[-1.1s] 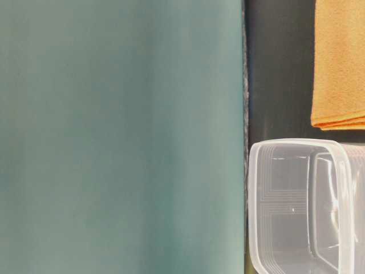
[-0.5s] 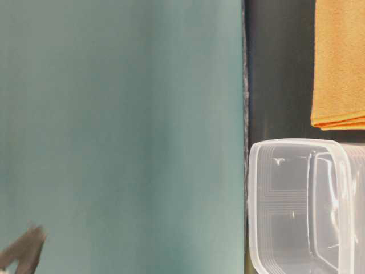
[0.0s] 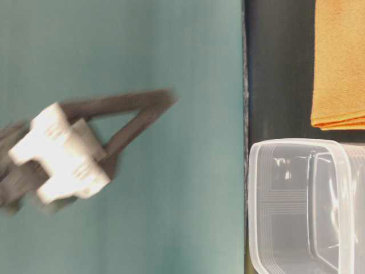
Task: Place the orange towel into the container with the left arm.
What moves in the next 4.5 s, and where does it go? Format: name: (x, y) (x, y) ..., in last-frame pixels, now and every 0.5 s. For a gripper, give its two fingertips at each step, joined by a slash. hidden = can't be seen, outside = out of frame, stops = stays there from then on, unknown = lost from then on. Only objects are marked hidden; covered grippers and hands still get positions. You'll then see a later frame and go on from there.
folded orange towel: (344, 57) (344, 57) (345, 57) (347, 56) (260, 117) (180, 197) (239, 224) (287, 219) (324, 217) (324, 217)
black robot gripper: (176, 99)/(170, 90) (341, 42)/(339, 34) (359, 41)/(358, 33) (353, 42)/(353, 38) (243, 115)/(241, 110) (153, 208)/(151, 204) (207, 236)/(202, 228) (222, 234)/(206, 215) (209, 237)/(191, 212) (140, 264)/(131, 240)

